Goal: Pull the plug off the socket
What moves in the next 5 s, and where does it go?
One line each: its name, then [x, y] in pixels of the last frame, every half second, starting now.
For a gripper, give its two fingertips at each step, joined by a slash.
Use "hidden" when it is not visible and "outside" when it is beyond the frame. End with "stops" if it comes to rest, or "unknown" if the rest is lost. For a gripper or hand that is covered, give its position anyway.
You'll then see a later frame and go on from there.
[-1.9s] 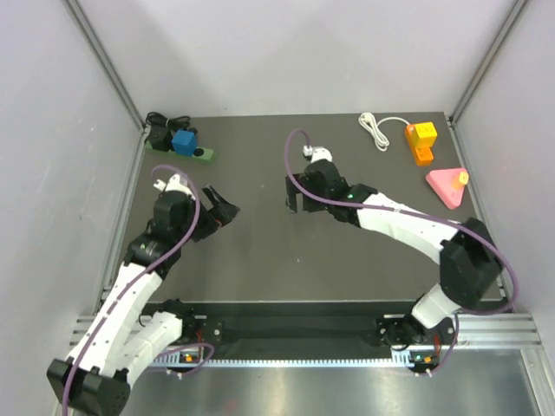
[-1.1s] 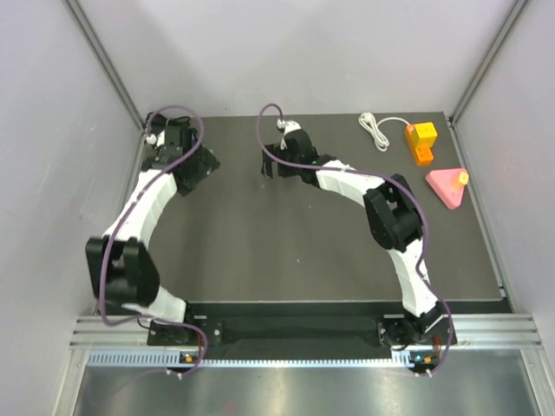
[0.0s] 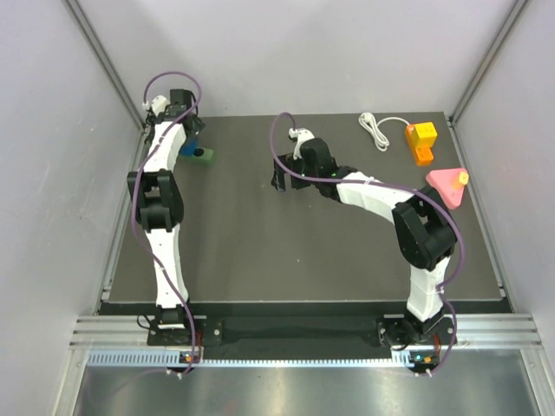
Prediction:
green power strip: [179, 151] [179, 151] [179, 152] [204, 185] [240, 222] [242, 228] [243, 228] [243, 228] [244, 231] [246, 234] [246, 236]
blue cube plug: [184, 143] [184, 143] [185, 146] [207, 183] [241, 223] [243, 230] [245, 230] [245, 230] [246, 231] [246, 233] [246, 236]
robot's left gripper: [176, 151]/[193, 133] [178, 153]/[192, 137] [178, 153]/[193, 140] [187, 185]/[204, 175] [230, 229]/[250, 224] [230, 236]/[251, 231] [236, 235]/[258, 230] [237, 235]/[256, 232] [236, 235]/[256, 231] [237, 237]/[257, 232] [237, 241]/[257, 236]
robot's right gripper: [273, 182]/[297, 176] [274, 181]/[298, 175] [273, 181]/[297, 174] [269, 195]/[292, 189] [281, 234]/[304, 229] [277, 246]/[295, 241] [272, 249]/[288, 246] [263, 252]/[276, 250] [257, 248]/[265, 249] [251, 251]/[255, 252] [253, 254]/[256, 256]

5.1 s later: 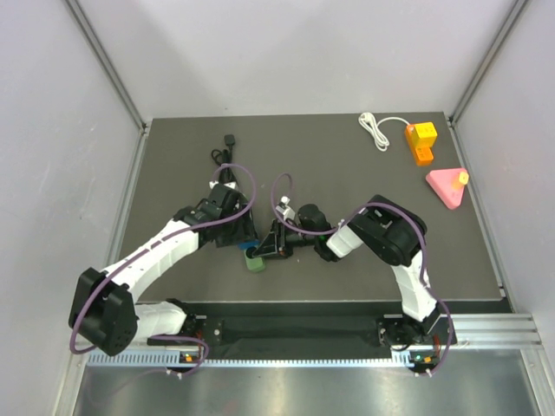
robot's left gripper: [237, 242]/[257, 238] [234, 241]/[254, 237] [234, 243]/[254, 238] [233, 235]/[251, 229] [242, 206]/[242, 206] [228, 226]/[254, 218] [232, 233]/[258, 225] [239, 233]/[257, 227] [239, 235]/[256, 228] [235, 237]/[251, 227] [233, 236]/[251, 228]
robot's right gripper: [254, 255]/[257, 256] [253, 253]/[256, 255] [253, 254]/[256, 256] [251, 248]/[255, 250] [258, 247]/[262, 249] [258, 245]/[263, 247] [259, 245]/[263, 246] [259, 245]/[263, 246] [258, 247]/[261, 248] stops

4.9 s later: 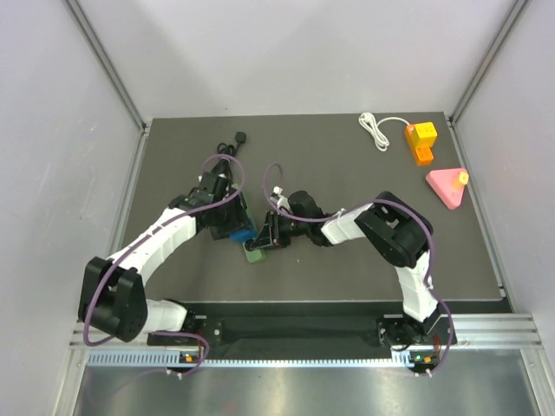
blue cube plug: [242, 230] [244, 226] [229, 219] hidden [179, 244] [181, 244] [187, 241] stops
robot's left gripper: [233, 235]/[251, 228] [234, 236]/[250, 226] [223, 226]/[241, 218] [186, 235]/[205, 224] [168, 247]/[185, 240] [167, 249]/[184, 242] [171, 240]/[197, 226] [206, 206]/[233, 195] [221, 219]/[246, 209] [227, 209]/[251, 200] [230, 209]/[248, 202]

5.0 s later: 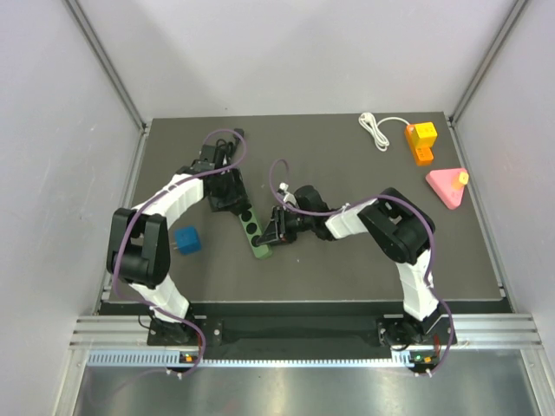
green power strip: [250, 224] [251, 231] [248, 230] [246, 230] [247, 229] [247, 229] [250, 229] [249, 228] [256, 220] [259, 213] [260, 214]
black cube plug: [237, 202] [238, 206] [235, 205] [233, 205] [234, 204] [233, 204] [235, 204] [235, 202] [232, 197] [205, 194] hidden
robot's left gripper: [230, 209]/[248, 202] [231, 215]/[249, 208] [227, 214]/[245, 207] [225, 213]/[243, 206] [227, 212]/[245, 205] [227, 212]/[244, 205] [232, 212]/[246, 201] [228, 211]/[246, 203] [239, 202]/[253, 192] [191, 204]/[212, 197] [176, 206]/[193, 207]
robot's right gripper: [259, 244]/[263, 245] [250, 235]/[258, 235] [246, 232]/[251, 233] [242, 231]/[248, 232] [243, 228]/[248, 230] [244, 228]/[247, 230] [246, 227]/[250, 229] [245, 227]/[249, 229] [255, 218]/[260, 221] stops

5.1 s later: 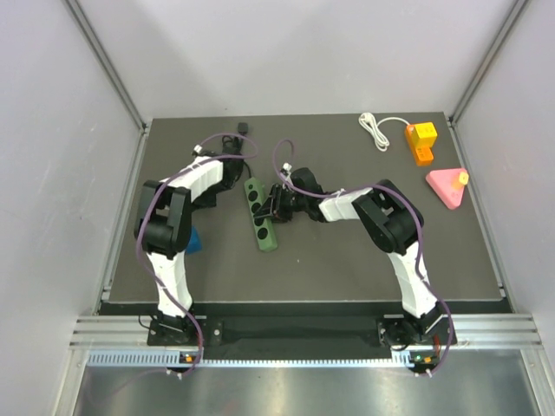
pink triangular socket: [447, 186] [447, 186] [447, 186] [447, 186] [447, 186] [447, 186] [447, 186] [447, 186] [447, 186] [443, 181] [429, 191]
small yellow plug: [461, 179] [461, 179] [461, 179] [461, 179] [461, 179] [461, 179] hidden hidden [461, 179] [454, 179] [440, 188]
robot's left gripper: [176, 206]/[192, 207] [172, 206]/[192, 208] [174, 203]/[201, 202] [215, 221]/[243, 213] [228, 220]/[252, 216] [233, 232]/[255, 226] [261, 239]/[280, 232] [262, 233]/[283, 230] [269, 233]/[290, 232] [272, 227]/[293, 227] [277, 227]/[297, 225]
robot's right gripper: [256, 217]/[260, 219] [255, 219]/[260, 221] [254, 218]/[259, 220] [248, 215]/[252, 217] [239, 207]/[255, 211] [268, 201]/[293, 201] [364, 170]/[390, 180] [429, 170]/[455, 185] [453, 173]/[472, 186] [451, 177]/[458, 181] [440, 186]/[446, 189]

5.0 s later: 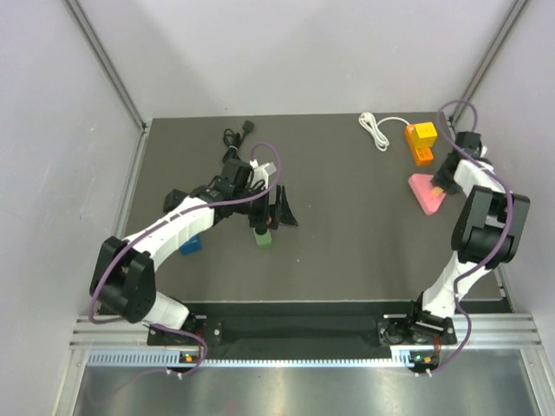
pink triangular socket: [428, 192] [368, 208] [337, 217] [332, 219] [331, 218] [331, 218] [330, 219] [330, 219] [329, 218] [327, 218] [323, 218]
small yellow plug: [439, 189] [378, 204] [345, 212] [340, 214] [340, 214] [341, 214] [338, 215] [344, 212] [361, 216] [381, 230] [381, 244]
robot's left gripper: [279, 227]/[298, 225] [297, 223]/[311, 218] [307, 227]/[322, 220] [311, 224]/[321, 218] [310, 222]/[319, 217] [311, 222]/[319, 217] [308, 224]/[317, 219] [308, 224]/[317, 219] [306, 223]/[315, 218] [304, 221]/[313, 217] [291, 225]/[312, 218]
robot's right gripper: [436, 187]/[442, 191] [361, 204]/[367, 205] [338, 210]/[344, 211] [334, 213]/[340, 213] [334, 211]/[340, 212] [338, 211]/[344, 212] [334, 213]/[340, 213] [342, 208]/[348, 209] [346, 209]/[352, 210] [387, 224]/[393, 226] [374, 238]/[381, 243]

